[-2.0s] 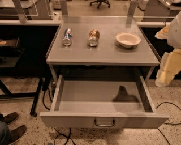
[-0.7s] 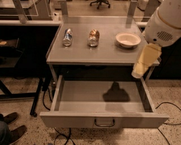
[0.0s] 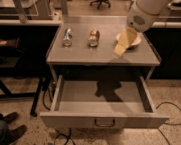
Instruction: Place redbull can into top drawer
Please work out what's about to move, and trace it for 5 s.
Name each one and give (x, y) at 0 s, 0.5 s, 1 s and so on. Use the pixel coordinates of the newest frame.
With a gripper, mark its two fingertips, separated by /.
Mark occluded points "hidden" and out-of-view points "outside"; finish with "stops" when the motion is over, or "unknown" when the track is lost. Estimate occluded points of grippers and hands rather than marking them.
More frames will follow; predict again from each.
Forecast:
robot gripper: (116, 56)/(131, 25) (113, 56)/(127, 25) (105, 51)/(121, 24) (94, 45)/(114, 21) (84, 38)/(106, 19) (77, 35)/(101, 18) (71, 34)/(97, 20) (66, 31)/(93, 20) (63, 30)/(90, 19) (61, 31)/(88, 21) (58, 33)/(85, 24)

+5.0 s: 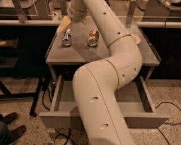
robot gripper: (58, 33)/(85, 24) (56, 35)/(84, 26) (56, 34)/(84, 26) (55, 32)/(84, 26) (55, 32)/(84, 26) (54, 33)/(84, 28) (51, 37)/(81, 31) (50, 39)/(79, 33) (51, 42)/(79, 35) (55, 42)/(75, 36) (61, 42)/(71, 38)

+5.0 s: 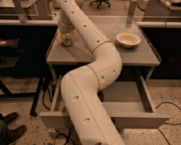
blue and silver Red Bull can: (66, 37) (66, 37) (66, 36) (64, 28) (63, 22) (63, 22) (64, 23) (66, 23) (70, 28) (72, 31) (72, 35)
robot gripper: (61, 42)/(71, 38) (61, 42)/(71, 37) (61, 41)/(71, 37) (60, 33)/(70, 29) (60, 27)/(70, 23) (60, 28)/(70, 23) (62, 29)/(71, 23) (64, 30)/(74, 23) (67, 34)/(77, 28) (69, 41)/(79, 34) (68, 44)/(79, 37)

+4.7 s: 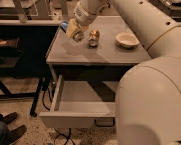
blue and silver Red Bull can: (72, 31) (72, 36) (71, 42) (71, 51) (71, 61) (72, 70) (74, 78) (76, 85) (79, 89) (82, 93) (86, 96)
robot gripper: (68, 44)/(79, 37) (68, 44)/(79, 37) (67, 49)/(78, 42) (66, 58)/(78, 50) (66, 69)/(78, 61) (67, 77)/(80, 70) (69, 85)/(82, 79) (70, 92)/(84, 87) (73, 95)/(86, 91) (76, 99)/(89, 95) (80, 100)/(92, 98)

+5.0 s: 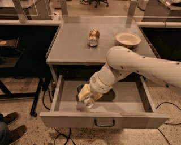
blue and silver Red Bull can: (86, 96) (88, 97) (91, 97) (93, 96) (95, 97) (97, 96) (98, 96) (99, 98) (99, 100) stops
robot gripper: (80, 100)/(92, 98) (82, 101)/(95, 99) (85, 100)/(97, 99) (87, 99)/(99, 100) (89, 99)/(101, 100) (91, 97)/(103, 99) (92, 98)/(104, 100) (93, 99)/(104, 102) (93, 101)/(104, 104) stops

